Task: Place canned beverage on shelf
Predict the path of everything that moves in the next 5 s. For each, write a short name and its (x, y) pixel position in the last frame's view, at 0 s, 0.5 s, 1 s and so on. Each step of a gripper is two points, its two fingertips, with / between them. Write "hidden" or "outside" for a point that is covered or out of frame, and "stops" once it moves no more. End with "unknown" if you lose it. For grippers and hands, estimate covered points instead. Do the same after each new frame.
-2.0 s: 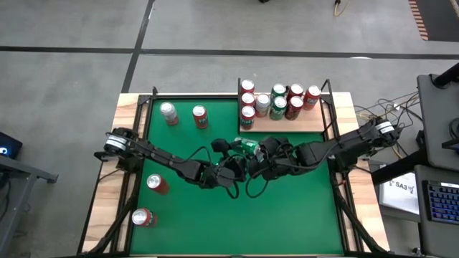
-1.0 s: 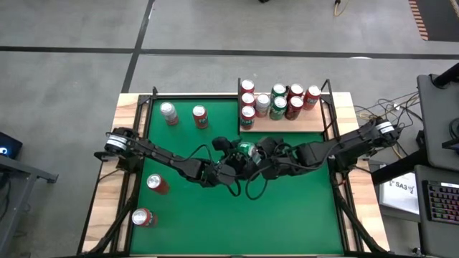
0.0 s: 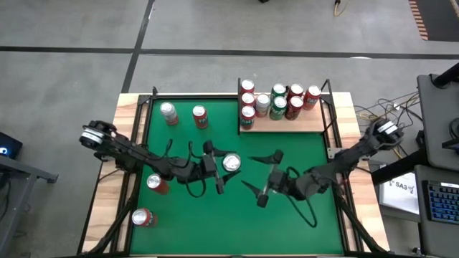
green soda can: (231, 162) (232, 162) (239, 154) (262, 138) (277, 128) (279, 126) (281, 124) stops
robot's left gripper: (236, 153)/(240, 169) (237, 153)/(242, 169) (235, 149)/(242, 170) (230, 142)/(237, 162) (215, 123)/(221, 139) (211, 120)/(211, 122) stops
robot's right gripper: (241, 178)/(249, 157) (228, 173)/(236, 152) (229, 165)/(236, 150) (259, 137)/(269, 125) (277, 128)/(287, 121) (278, 124)/(289, 119) (276, 123)/(288, 120) (276, 119)/(288, 117) stops

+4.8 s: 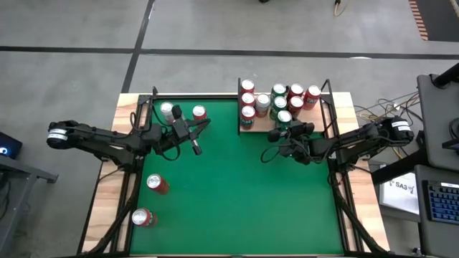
robot's right gripper: (276, 118)/(290, 115) (276, 118)/(290, 115) (277, 116)/(292, 113) (275, 111)/(291, 108) (267, 114)/(280, 106) (296, 130)/(298, 129) (298, 120)/(298, 120) (293, 119)/(293, 119) (291, 118)/(292, 118) (296, 124)/(296, 124) (285, 129)/(286, 129)

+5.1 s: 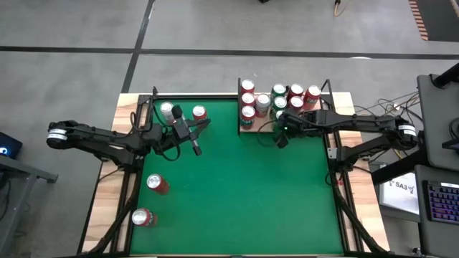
robot's right gripper: (285, 128)/(285, 128) (284, 125)/(284, 125) (284, 123)/(284, 123) (280, 122)/(280, 122) (269, 118)/(269, 118) (271, 117)/(271, 117) (283, 115)/(283, 115) (287, 110)/(287, 110) (279, 95)/(279, 95) (275, 99)/(275, 99) (276, 100)/(276, 100)

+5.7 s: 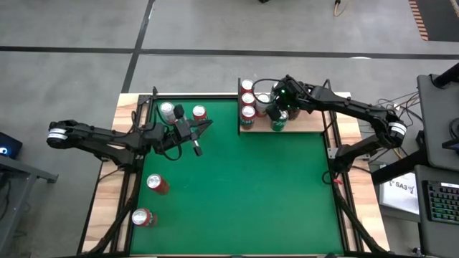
red soda can: (158, 184) (158, 184) (158, 184) (158, 184) (158, 184) (158, 184) (158, 184) (158, 185) (158, 185) (160, 186) (187, 176)
robot's left gripper: (212, 121)/(212, 121) (213, 129)/(213, 129) (215, 160)/(215, 160) (200, 175)/(200, 175) (162, 182)/(162, 183) (154, 177)/(155, 187) (152, 171)/(154, 190) (153, 172)/(156, 190) (157, 176)/(160, 192) (158, 179)/(160, 193) (179, 166)/(183, 180)
robot's right gripper: (277, 101)/(277, 100) (279, 91)/(279, 91) (272, 121)/(272, 121) (269, 140)/(269, 140) (269, 140)/(269, 140) (267, 142)/(267, 141) (267, 142)/(267, 142) (267, 142)/(267, 142) (267, 142)/(267, 142) (268, 142)/(268, 142) (262, 147)/(262, 147)

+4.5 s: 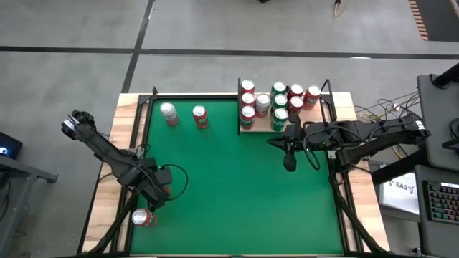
red soda can: (160, 186) (187, 176) (215, 173) (225, 174) (226, 174) (231, 170) (246, 156) (270, 142) (287, 132) (295, 130) (301, 128)
robot's left gripper: (158, 179)/(160, 193) (179, 166)/(183, 180) (213, 161)/(214, 176) (221, 164)/(221, 179) (223, 164)/(223, 179) (224, 162)/(224, 180) (225, 150)/(225, 171) (234, 156)/(234, 176) (232, 159)/(233, 178) (226, 155)/(227, 174) (220, 152)/(220, 171)
robot's right gripper: (268, 142)/(268, 142) (262, 147)/(262, 147) (246, 164)/(246, 163) (239, 175)/(239, 165) (229, 181)/(229, 163) (222, 180)/(222, 165) (242, 163)/(244, 148) (265, 148)/(270, 135) (280, 136)/(288, 127) (289, 133)/(297, 125) (293, 129)/(303, 124)

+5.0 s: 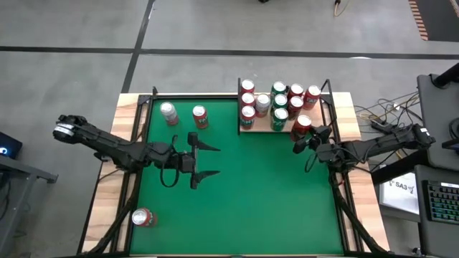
robot's left gripper: (220, 152)/(220, 171) (218, 144)/(218, 164) (218, 143)/(219, 162) (219, 145)/(219, 164) (216, 146)/(216, 165) (216, 146)/(216, 165) (216, 145)/(216, 164) stops
robot's right gripper: (293, 129)/(303, 124) (293, 126)/(304, 122) (294, 125)/(306, 122) (294, 125)/(306, 122) (294, 125)/(306, 122) (294, 125)/(305, 122) (294, 121)/(306, 119) stops

